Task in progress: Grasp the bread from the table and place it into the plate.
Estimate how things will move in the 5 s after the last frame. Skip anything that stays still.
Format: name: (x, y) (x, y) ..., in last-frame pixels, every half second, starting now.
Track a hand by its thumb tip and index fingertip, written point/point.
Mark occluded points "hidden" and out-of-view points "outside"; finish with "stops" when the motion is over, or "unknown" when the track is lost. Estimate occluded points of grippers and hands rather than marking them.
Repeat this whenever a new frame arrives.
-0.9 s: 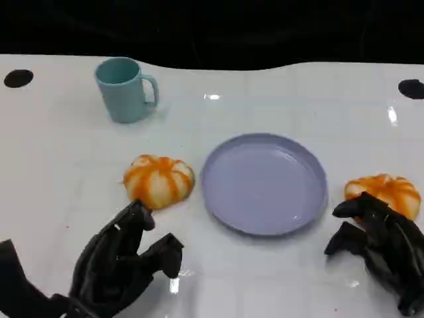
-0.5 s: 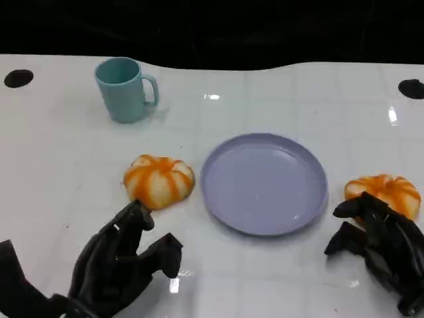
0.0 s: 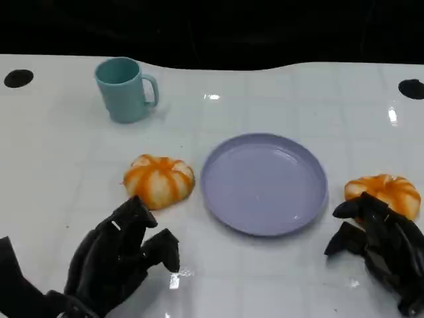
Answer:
orange striped bread roll: (159, 182) (159, 182) (159, 182) (159, 182) (159, 182) (159, 182) (160, 180) (159, 174) (158, 167) (164, 157) (204, 138)
left robot hand: (176, 271)/(155, 225) (180, 243)/(182, 178) (175, 235)/(193, 158) (167, 232)/(190, 154) (165, 218)/(183, 148) (164, 207)/(177, 148) (166, 203)/(174, 162) (166, 196)/(171, 155) (166, 189)/(168, 149) (172, 180)/(173, 139) (207, 163)/(213, 120)

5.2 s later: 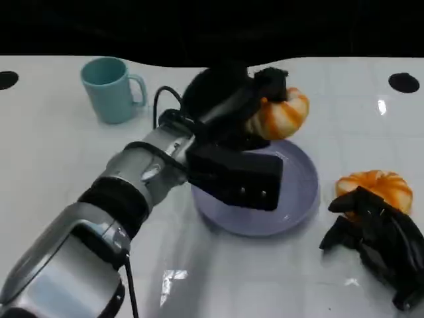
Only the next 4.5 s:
orange striped bread roll: (275, 114) (255, 139) (247, 162) (250, 169) (257, 178) (261, 190) (265, 202) stops
left robot hand: (268, 142)/(284, 98) (249, 163)/(266, 123) (241, 182)/(258, 145) (239, 185)/(261, 149) (241, 182)/(266, 145) (244, 178)/(269, 139) (246, 174)/(272, 134) (244, 171)/(269, 131) (239, 171)/(250, 120) (218, 195)/(210, 144)

